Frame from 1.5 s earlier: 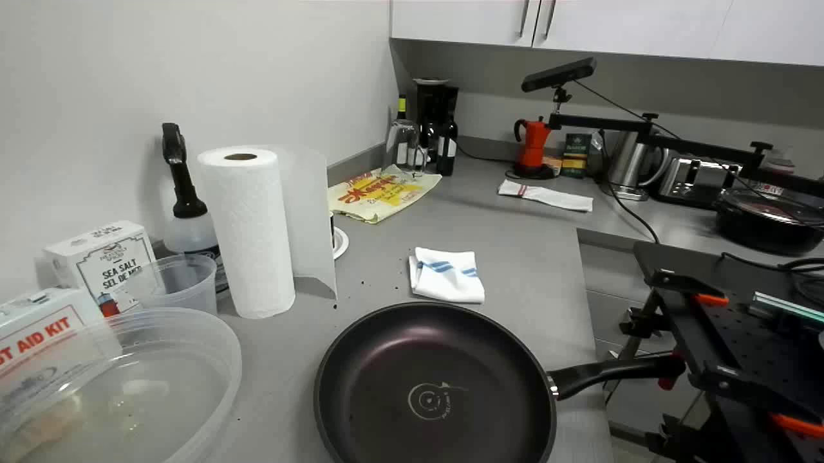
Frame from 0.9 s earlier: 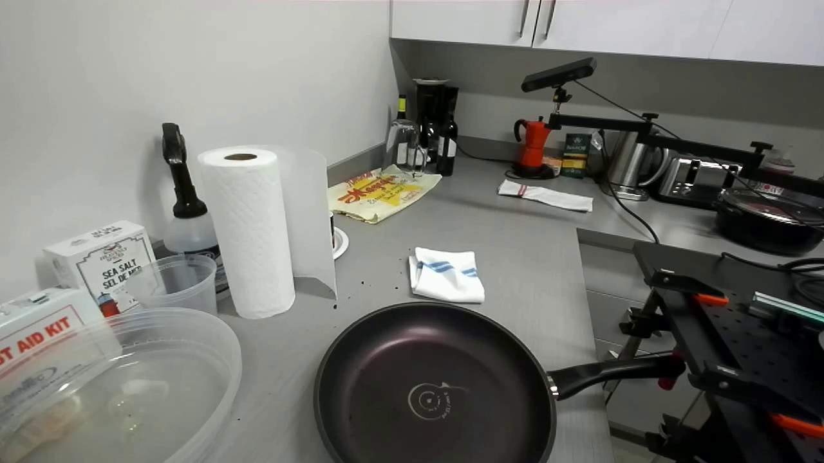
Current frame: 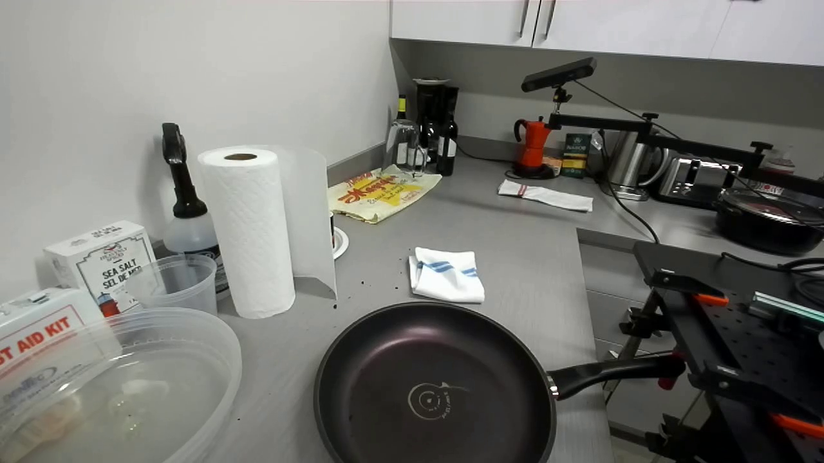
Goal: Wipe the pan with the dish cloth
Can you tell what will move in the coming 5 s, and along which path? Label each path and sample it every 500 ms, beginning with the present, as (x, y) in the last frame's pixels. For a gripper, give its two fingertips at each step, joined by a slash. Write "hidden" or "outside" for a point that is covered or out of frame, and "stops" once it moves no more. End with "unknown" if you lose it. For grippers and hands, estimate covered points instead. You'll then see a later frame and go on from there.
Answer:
gripper: outside (608, 107)/(609, 133) (555, 150)/(518, 175) (526, 159)/(479, 176) (503, 167)/(458, 179) (495, 176)/(456, 185) (498, 195)/(465, 206) (499, 230)/(468, 245) (499, 252)/(468, 268) (496, 259)/(463, 274) (494, 262)/(460, 276)

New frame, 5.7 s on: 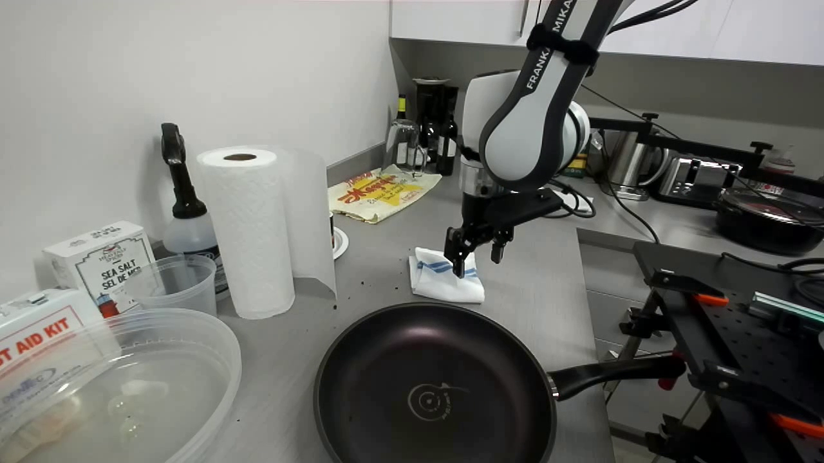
white dish cloth with blue stripes: (447, 275) (447, 275) (447, 275) (447, 275) (447, 275) (446, 273) (445, 271) (445, 271) (445, 271) (441, 272) (432, 268)
gripper: (494, 262)/(460, 276) (487, 266)/(455, 281) (469, 267)/(437, 280) (459, 268)/(428, 281) (458, 267)/(430, 280) (450, 270)/(438, 275) (449, 269)/(440, 274) (447, 270)/(442, 272) (447, 271)/(443, 273) (445, 272)/(440, 274) (434, 262)/(429, 264)

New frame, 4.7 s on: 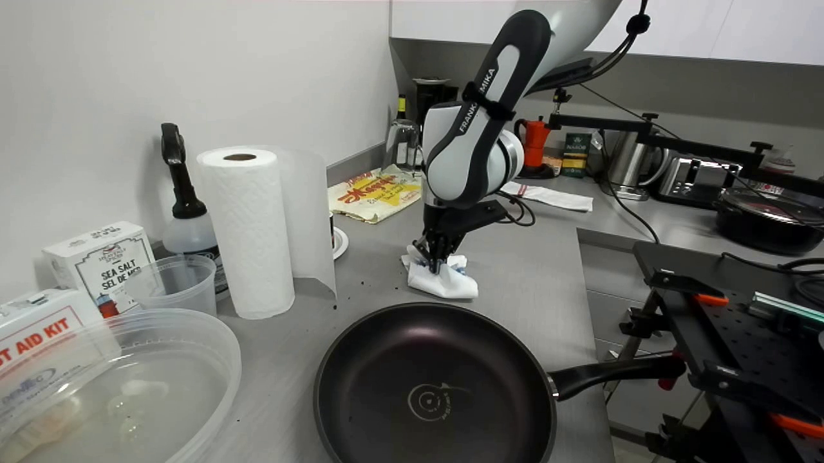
white dish cloth with blue stripes: (438, 273) (426, 263) (426, 263) (431, 268) (437, 273) (444, 294) (457, 327) (454, 341) (446, 337) stops
gripper: (441, 270)/(437, 272) (428, 256)/(423, 258) (422, 252)/(417, 254) (425, 243)/(421, 245) (436, 259)/(432, 262) (441, 281)/(437, 285) (454, 311)/(450, 315) (452, 331)/(447, 335) (440, 325)/(435, 329) stops

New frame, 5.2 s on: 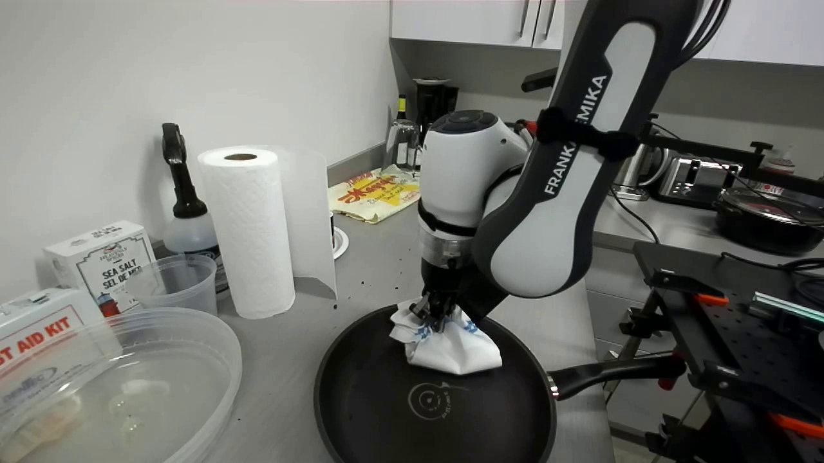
white dish cloth with blue stripes: (445, 341) (448, 348) (449, 358) (449, 386) (448, 414) (448, 438) (451, 450) (452, 458) (427, 429) (402, 399) (409, 293)
gripper: (441, 325)/(437, 329) (445, 334)/(440, 338) (447, 347)/(442, 351) (445, 360)/(440, 364) (444, 391)/(438, 397) (448, 436)/(441, 443) outside outside outside (404, 390)/(396, 394) (400, 265)/(394, 267)

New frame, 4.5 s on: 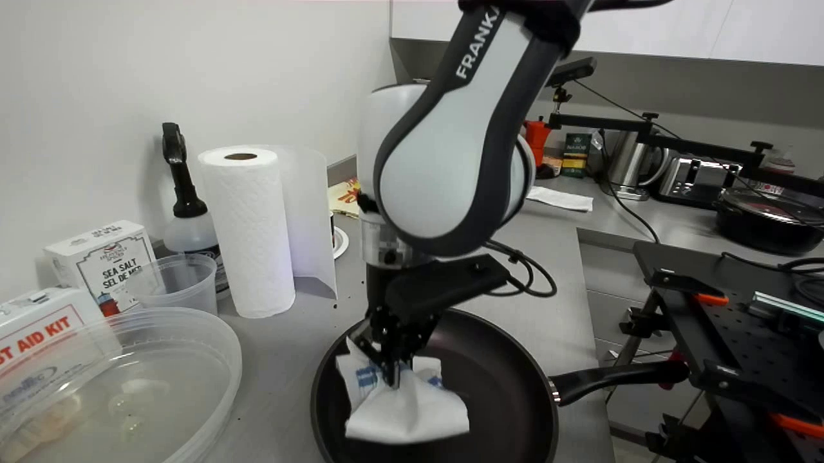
white dish cloth with blue stripes: (400, 397) (409, 285) (429, 244) (448, 244) (451, 257) (452, 265) (453, 269) (452, 273) stops
gripper: (402, 380)/(394, 384) (402, 260)/(396, 262) (439, 230)/(433, 231) (452, 236)/(447, 237) (457, 251)/(452, 252) (455, 258)/(450, 259) (456, 260)/(451, 261) (464, 261)/(448, 264) (476, 257)/(441, 264) (469, 253)/(435, 262) (462, 238)/(430, 250)

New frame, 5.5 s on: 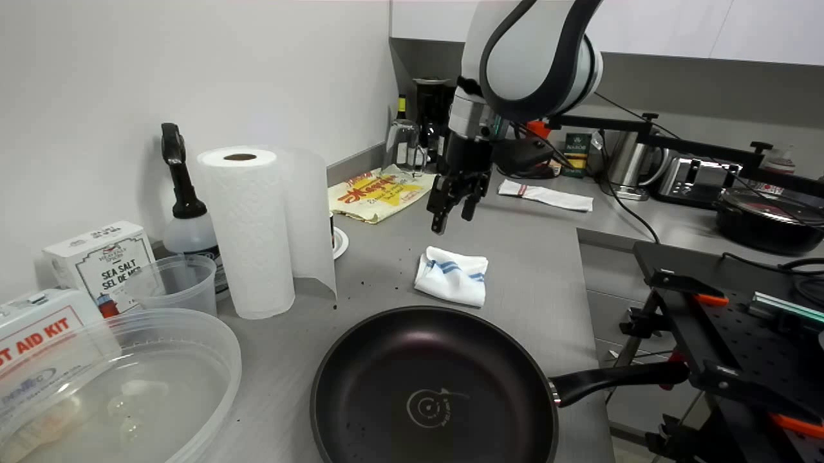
gripper: (464, 220)/(437, 234) (463, 201)/(438, 215) (482, 190)/(459, 204) (514, 192)/(495, 208) (548, 203)/(534, 220) (569, 204)/(560, 217) (594, 210)/(597, 219) stops

